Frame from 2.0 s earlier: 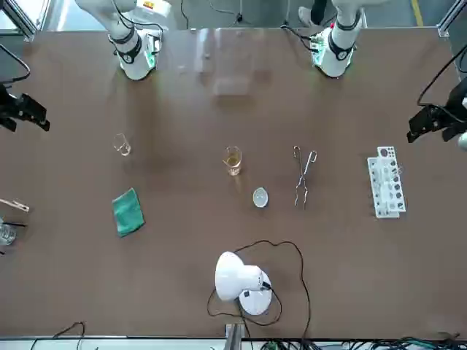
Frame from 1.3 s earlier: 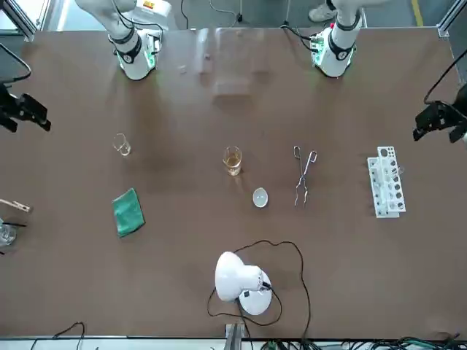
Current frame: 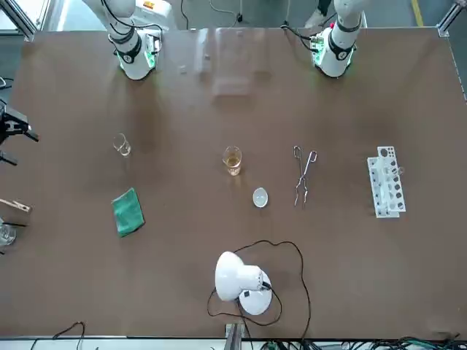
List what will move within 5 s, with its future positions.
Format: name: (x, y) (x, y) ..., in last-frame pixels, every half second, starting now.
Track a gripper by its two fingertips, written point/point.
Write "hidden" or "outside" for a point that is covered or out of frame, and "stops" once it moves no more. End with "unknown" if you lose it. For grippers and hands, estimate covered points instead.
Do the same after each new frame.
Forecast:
left gripper: (38, 140)/(16, 164) (53, 147)/(37, 173) (68, 148)/(56, 174) (82, 147)/(74, 173) (95, 145)/(89, 170) (105, 139)/(101, 164) (114, 135)/(110, 160) (120, 133)/(116, 158) (125, 134)/(123, 158) (131, 135)/(129, 159) (132, 136)/(131, 159)
right gripper: outside (444, 153)/(455, 187) (429, 156)/(440, 188) (410, 160)/(421, 190) (396, 163)/(406, 188) (391, 164)/(397, 183) (390, 166)/(394, 182) (390, 168)/(393, 180) stops

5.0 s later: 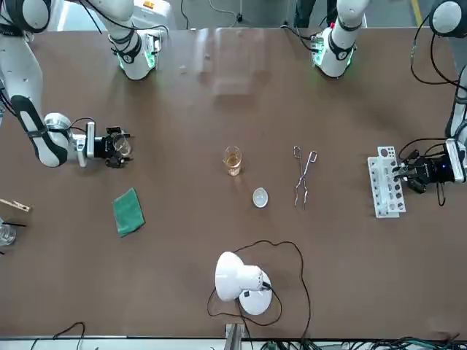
small clear glass beaker: (122, 144) (122, 144) (122, 145) (129, 149) (141, 153) (155, 157) (170, 160) (181, 161) (185, 162) stops
glass test tube: (393, 175) (394, 174) (395, 173) (399, 172) (403, 171) (402, 171) (367, 190) (323, 192) (307, 189) (290, 183) (271, 174)
left gripper: (132, 136)/(131, 159) (132, 140)/(131, 155) (131, 143)/(130, 154) (137, 146)/(137, 157) (150, 150)/(149, 161) (164, 154)/(163, 166) (180, 156)/(179, 168) (190, 158)/(190, 170) (194, 159)/(193, 171) stops
right gripper: (393, 170)/(395, 177) (394, 169)/(396, 176) (397, 167)/(399, 175) (400, 165)/(402, 173) (404, 164)/(406, 172) (400, 165)/(401, 174) (366, 181)/(366, 190) (321, 186)/(320, 195) (305, 184)/(305, 192) (289, 178)/(288, 185) (272, 169)/(271, 177)

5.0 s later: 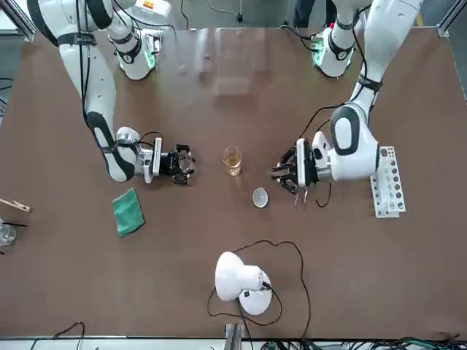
glass test tube: (271, 174) (260, 168) (252, 162) (252, 159) (254, 157) stops
right gripper: (272, 169)/(271, 177) (260, 165)/(259, 173) (252, 158)/(252, 166) (249, 156)/(250, 164) stops

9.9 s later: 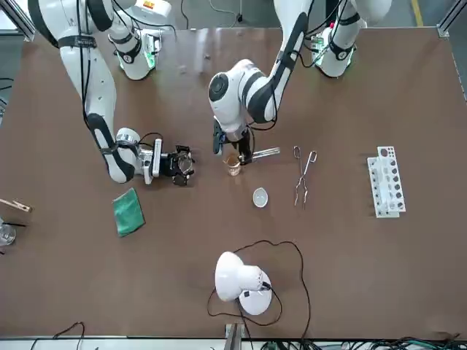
small clear glass beaker: (186, 163) (187, 163) (190, 162) (196, 159) (208, 153) (221, 147) (228, 141) (234, 136) (238, 133) stops
glass test tube: (259, 155) (262, 156) (281, 175) (316, 193) (340, 181) (375, 168) (386, 167) (398, 167) (405, 168) stops
left gripper: (195, 160)/(194, 172) (196, 160)/(195, 172) (199, 158)/(198, 170) (205, 155)/(204, 167) (217, 147)/(216, 160) (231, 141)/(228, 153) (238, 136)/(235, 148) (245, 131)/(242, 142) (247, 128)/(244, 138) stops
right gripper: (247, 154)/(247, 162) (249, 155)/(250, 163) (271, 175)/(273, 184) (307, 191)/(309, 200) (334, 178)/(334, 186) (373, 162)/(373, 171) (385, 163)/(386, 171) (397, 163)/(398, 172) (406, 162)/(407, 171) stops

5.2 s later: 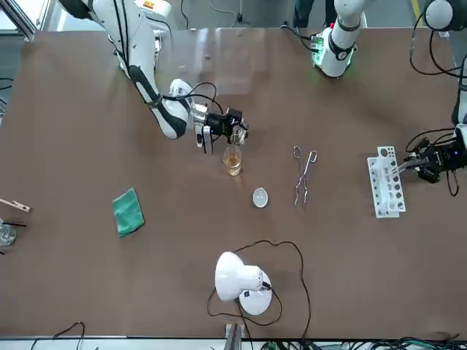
small clear glass beaker: (239, 136) (238, 138) (236, 140) (234, 142) stops
glass test tube: (401, 168) (401, 168) (399, 171) (395, 174) (393, 175) stops
left gripper: (247, 130)/(244, 138) (247, 132)/(244, 139) (245, 134)/(242, 141) (244, 136)/(242, 142) (244, 136)/(242, 142) (244, 136)/(242, 142) (244, 136)/(242, 141) stops
right gripper: (404, 160)/(406, 168) (402, 161)/(404, 168) (401, 164)/(403, 172) (397, 167)/(398, 175) (393, 169)/(395, 177) (391, 171)/(393, 179) (390, 170)/(393, 181) (390, 167)/(395, 185) (390, 163)/(396, 190) (400, 155)/(407, 185) (418, 143)/(423, 174)

